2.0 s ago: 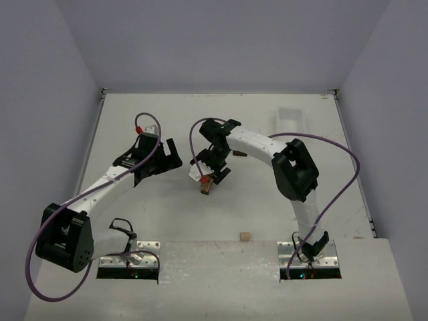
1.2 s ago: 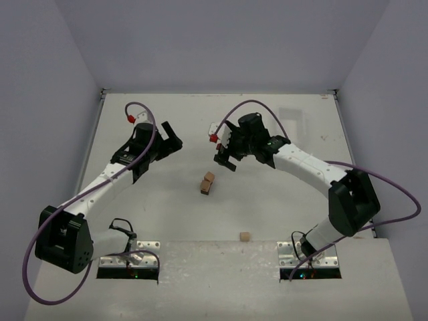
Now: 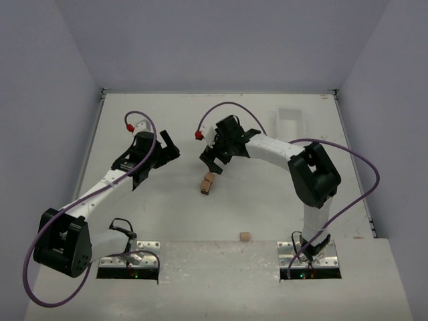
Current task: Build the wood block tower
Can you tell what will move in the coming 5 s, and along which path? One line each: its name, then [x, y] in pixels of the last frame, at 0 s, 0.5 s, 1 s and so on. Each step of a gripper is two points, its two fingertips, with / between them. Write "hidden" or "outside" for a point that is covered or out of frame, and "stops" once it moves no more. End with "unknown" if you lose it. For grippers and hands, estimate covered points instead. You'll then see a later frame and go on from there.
robot's left gripper: [158, 158]/[178, 150] [158, 158]/[178, 150] [158, 158]/[178, 150] [158, 159]/[178, 151] [161, 160]/[181, 152] [182, 174]/[198, 170] [180, 180]/[200, 176] [181, 180]/[200, 176] [182, 182]/[202, 178] stops
robot's right gripper: [210, 170]/[220, 153] [209, 172]/[219, 155] [207, 172]/[217, 155] [205, 172]/[214, 155] [205, 159]/[217, 143] [245, 169]/[266, 160] [249, 175]/[271, 167] stops

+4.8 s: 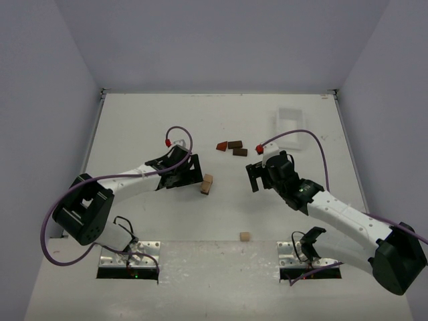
robot's left gripper: [182, 182]/[202, 179] [179, 179]/[200, 175] [167, 165]/[189, 158] [162, 188]/[183, 179] [167, 192]/[188, 186] [172, 193]/[193, 189] [175, 195]/[196, 192] [177, 191]/[198, 187] stops
robot's right gripper: [251, 177]/[273, 169] [249, 180]/[270, 170] [226, 197]/[243, 181] [213, 191]/[229, 177] [210, 187]/[226, 173] [211, 187]/[228, 174] [221, 187]/[239, 175] [226, 188]/[246, 176] stops

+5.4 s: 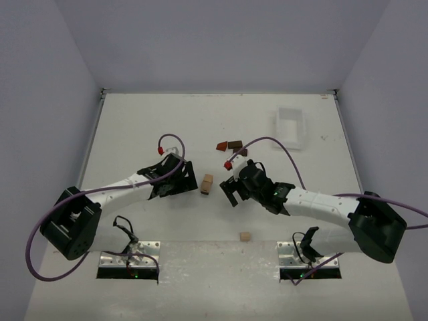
robot's left gripper: [175, 190]/[196, 186] [166, 187]/[189, 182] [164, 187]/[186, 182] [164, 187]/[186, 182] [164, 188]/[186, 183] [163, 186]/[186, 182] [189, 154]/[212, 152] [199, 146]/[222, 147] [192, 155]/[215, 156] [191, 159]/[213, 160] [189, 162]/[212, 162]
robot's right gripper: [226, 194]/[244, 180] [208, 197]/[220, 178] [202, 192]/[213, 173] [202, 189]/[214, 170] [202, 190]/[214, 170] [198, 184]/[210, 164] [243, 159]/[264, 152] [246, 164]/[266, 157] [231, 155]/[245, 142] [230, 164]/[243, 152] [234, 159]/[238, 155]

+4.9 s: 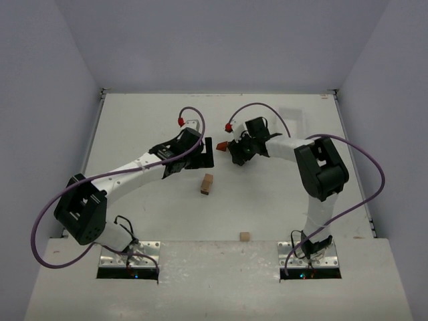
dark brown rectangular block: [239, 152] [234, 153] [218, 152] [206, 171] [205, 177] [204, 180] stops
robot's left gripper: [190, 161]/[212, 161] [188, 163]/[211, 163] [176, 172]/[199, 170] [165, 173]/[188, 169] [160, 174]/[183, 169] stops
robot's right gripper: [233, 161]/[241, 154] [234, 160]/[237, 157] [222, 156]/[222, 150] [209, 170]/[205, 166] [211, 174]/[205, 171] [209, 181]/[204, 178] [209, 179]/[203, 177] [209, 178]/[204, 176] [210, 179]/[205, 177] stops

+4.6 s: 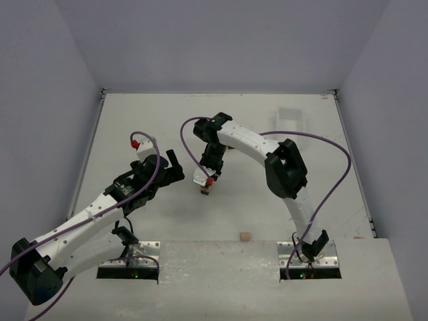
robot's left gripper: [158, 173]/[181, 168] [158, 173]/[181, 168] [158, 174]/[181, 168] [158, 178]/[181, 170] [169, 183]/[191, 177] [172, 185]/[194, 180] [176, 186]/[198, 181] [178, 186]/[200, 183] [174, 186]/[196, 183] [170, 175]/[192, 170] [169, 176]/[191, 170]
robot's right gripper: [211, 180]/[205, 178] [213, 181]/[203, 177] [217, 183]/[198, 175] [230, 183]/[211, 166] [230, 174]/[242, 154] [238, 166]/[257, 153] [239, 167]/[258, 155] [239, 167]/[258, 155] [238, 167]/[257, 155] [243, 168]/[264, 158] [247, 181]/[267, 171]

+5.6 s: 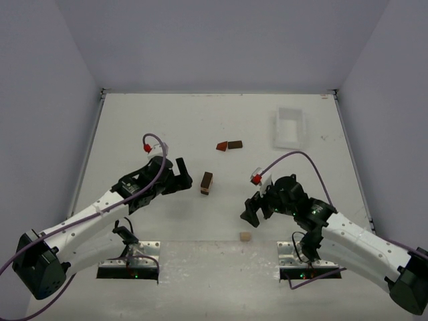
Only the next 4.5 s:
light wood cube: [245, 237] [245, 237] hidden hidden hidden [241, 236] [237, 234] [227, 222] [214, 208] [210, 201]
robot's left gripper: [170, 184]/[191, 180] [173, 185]/[194, 183] [173, 186]/[194, 184] [175, 187]/[196, 185] [175, 187]/[196, 185] [175, 187]/[196, 185] [175, 187]/[196, 185] [185, 187]/[204, 188] [203, 196]/[214, 201] [206, 198]/[212, 201]
robot's right gripper: [240, 216]/[254, 200] [241, 238]/[252, 224] [241, 249]/[251, 233] [240, 249]/[249, 233] [240, 245]/[245, 235] [240, 243]/[243, 236] [238, 241]/[240, 236] [227, 227]/[229, 222] [212, 211]/[214, 205] [210, 207]/[211, 201]

